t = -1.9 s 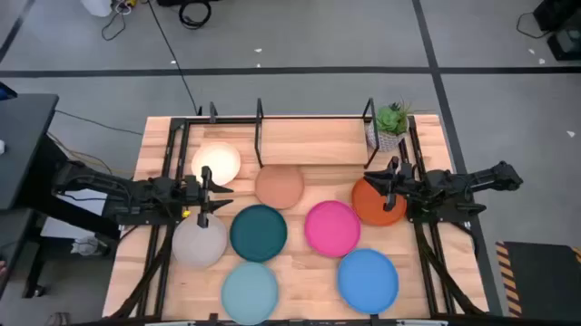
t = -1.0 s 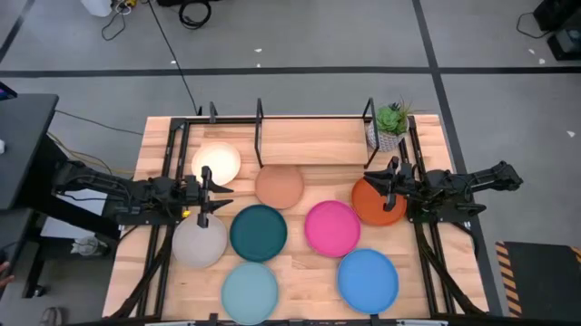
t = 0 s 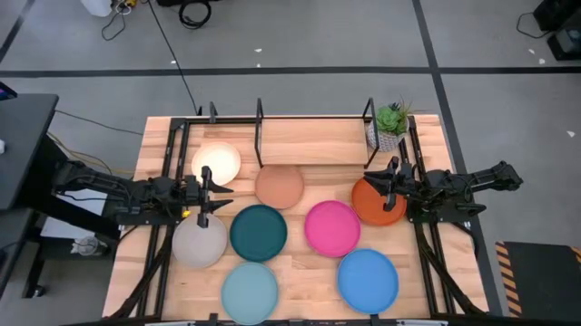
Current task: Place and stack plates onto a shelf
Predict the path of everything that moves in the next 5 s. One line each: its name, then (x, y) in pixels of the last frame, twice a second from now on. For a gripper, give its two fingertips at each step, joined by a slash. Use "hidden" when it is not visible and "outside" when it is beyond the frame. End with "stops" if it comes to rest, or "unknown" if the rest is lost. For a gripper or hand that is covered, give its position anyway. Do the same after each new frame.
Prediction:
robot's left gripper: (234, 191)/(234, 200) (234, 191)/(234, 200) (234, 191)/(234, 200) (234, 189)/(233, 198) (238, 203)/(236, 212) (248, 223)/(248, 231) (259, 239)/(260, 248) (277, 255)/(279, 264) (278, 245)/(282, 257) (276, 245)/(280, 257) (271, 248)/(273, 254)
robot's right gripper: (364, 176)/(364, 173) (364, 176)/(364, 173) (364, 176)/(364, 173) (365, 174)/(365, 171) (369, 170)/(370, 167) (357, 179)/(358, 176) (336, 184)/(336, 180) (330, 199)/(330, 195) (334, 212)/(334, 208) stops

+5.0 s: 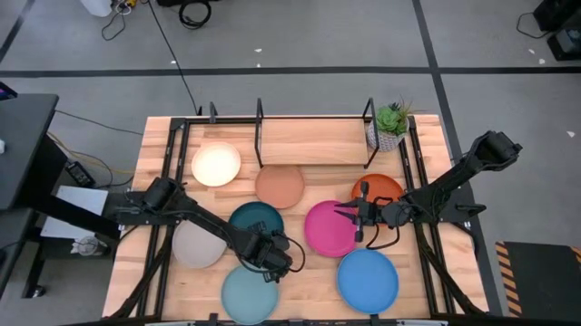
dark teal plate: (256, 229) (261, 226) (279, 194) (297, 162) (299, 147) (292, 144) (284, 141) stops
robot's left gripper: (271, 248)/(273, 254) (269, 255)/(269, 255) (291, 238)/(291, 238) (303, 188)/(303, 188) (298, 163)/(298, 164) (288, 163)/(288, 166) (294, 167)/(296, 175) (264, 227)/(265, 236) (256, 263)/(259, 272) (259, 261)/(260, 270) (277, 249)/(277, 258)

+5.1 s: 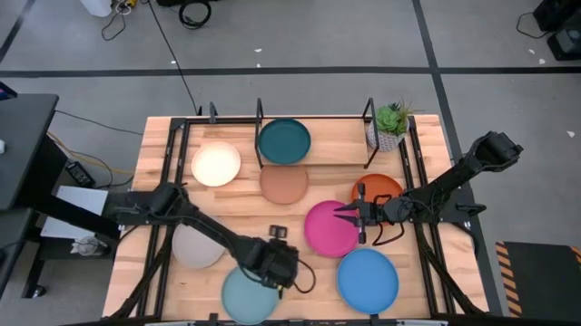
pink plate: (332, 228) (332, 228) (330, 228) (320, 218) (311, 192) (302, 166) (293, 144) (285, 142) stops
robot's left gripper: (288, 248)/(286, 256) (310, 234)/(307, 242) (310, 241)/(306, 248) (306, 247)/(305, 248) (294, 230)/(294, 230) (291, 191)/(291, 191) (295, 162)/(295, 163) (289, 160)/(290, 161) (294, 161)/(296, 170) (296, 206)/(297, 215) (292, 201)/(294, 209)

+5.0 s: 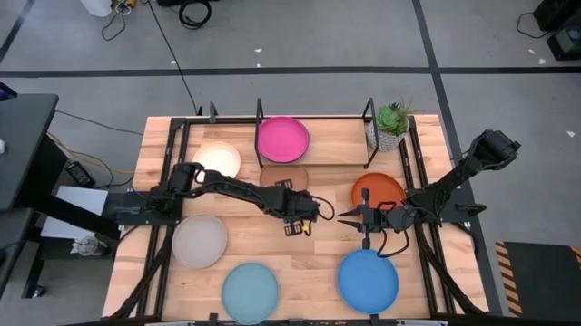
tan plate: (284, 182) (286, 183) (310, 189) (334, 154) (340, 140) (339, 139) (337, 139) (335, 142) stops
robot's left gripper: (292, 201)/(294, 209) (292, 209)/(292, 210) (313, 214)/(313, 214) (332, 181)/(332, 182) (339, 167)/(339, 168) (338, 161)/(338, 161) (335, 161)/(335, 161) (334, 157)/(336, 163) (296, 193)/(297, 200) (262, 221)/(262, 228) (239, 210)/(240, 215)
robot's right gripper: (337, 220)/(338, 216) (338, 220)/(338, 216) (338, 220)/(338, 216) (338, 221)/(338, 217) (350, 216)/(350, 212) (349, 210)/(350, 206) (346, 209)/(347, 205) (346, 210)/(347, 206) (347, 211)/(348, 207) (330, 201)/(331, 198) (325, 181)/(326, 177)

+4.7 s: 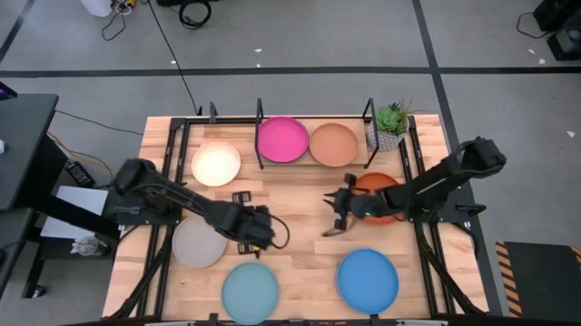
orange plate: (379, 199) (379, 199) (379, 199) (379, 199) (379, 199) (379, 198) (371, 195) (339, 199) (315, 181) (296, 156) (280, 137)
robot's left gripper: (252, 216)/(253, 223) (232, 207)/(233, 212) (232, 204)/(234, 208) (263, 213)/(264, 218) (262, 216)/(262, 221) (263, 220)/(264, 225) (264, 216)/(266, 224) (271, 230)/(270, 240) (271, 238)/(271, 249) (261, 257)/(260, 268) (261, 254)/(261, 265)
robot's right gripper: (323, 198)/(324, 194) (330, 174)/(331, 171) (333, 170)/(335, 167) (341, 198)/(342, 195) (356, 214)/(360, 206) (363, 219)/(366, 213) (364, 221)/(364, 220) (346, 228)/(346, 228) (306, 196)/(306, 196) (295, 161)/(295, 160) (290, 162)/(290, 161)

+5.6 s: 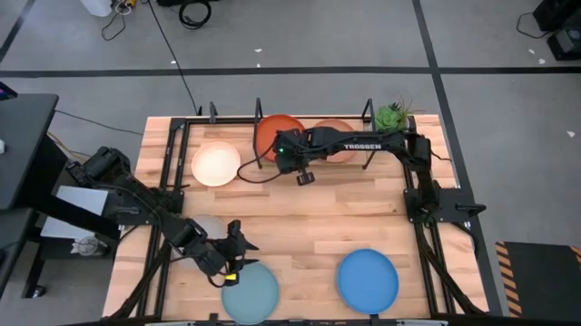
cream plate: (216, 164) (216, 164) (216, 164) (216, 164) (215, 164) (216, 166) (217, 168) (218, 169) (220, 168) (221, 171) (221, 175)
robot's left gripper: (259, 251)/(259, 261) (244, 221)/(247, 229) (228, 190)/(232, 198) (229, 178)/(232, 186) (225, 172)/(229, 179) (221, 177)/(225, 184) (233, 180)/(237, 186) (235, 180)/(239, 187) (233, 180)/(238, 187) (231, 184)/(233, 188) (248, 207)/(248, 208)
robot's right gripper: (292, 164)/(291, 161) (296, 176)/(295, 173) (315, 223)/(315, 220) (338, 233)/(338, 230) (344, 239)/(344, 236) (339, 243)/(339, 240) (335, 233)/(335, 229) (332, 227)/(333, 224) stops

